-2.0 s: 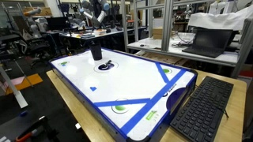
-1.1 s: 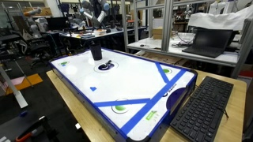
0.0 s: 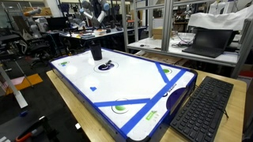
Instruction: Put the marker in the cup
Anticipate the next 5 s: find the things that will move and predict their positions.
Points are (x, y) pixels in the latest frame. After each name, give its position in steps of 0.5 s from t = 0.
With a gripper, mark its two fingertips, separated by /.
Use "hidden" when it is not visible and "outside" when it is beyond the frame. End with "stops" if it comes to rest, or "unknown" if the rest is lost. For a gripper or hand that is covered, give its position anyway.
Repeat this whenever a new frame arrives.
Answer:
black robot gripper: outside outside outside outside outside outside outside (29, 34)/(43, 31) (38, 35)/(53, 32) (55, 35)/(70, 33) (68, 37)/(83, 36)

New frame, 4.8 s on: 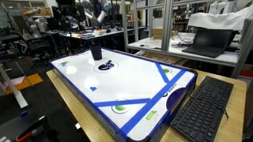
black marker: (108, 63) (108, 63) (108, 63) (108, 63) (108, 63) (108, 63) (108, 63) (108, 63) (108, 63) (105, 57) (100, 45)
black robot gripper: (65, 35)/(80, 34) (73, 40)/(88, 39) (81, 44)/(95, 45) (89, 48)/(103, 50) (95, 51)/(108, 53) (100, 53)/(113, 55) (101, 56)/(112, 58) (104, 60)/(114, 62) (106, 62)/(113, 63) (105, 56)/(109, 57) (100, 43)/(103, 44)

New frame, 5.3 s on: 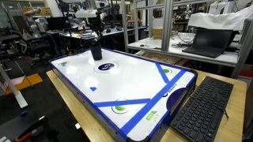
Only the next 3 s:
black marker: (97, 39) (95, 38) (94, 37) (93, 37) (94, 44) (95, 48) (95, 51)
black robot gripper: (97, 37)/(100, 37) (95, 35)/(98, 36) (93, 34)/(96, 34) (91, 34)/(94, 34) (92, 40)/(96, 41) (91, 41)/(98, 42) (88, 36)/(99, 38)

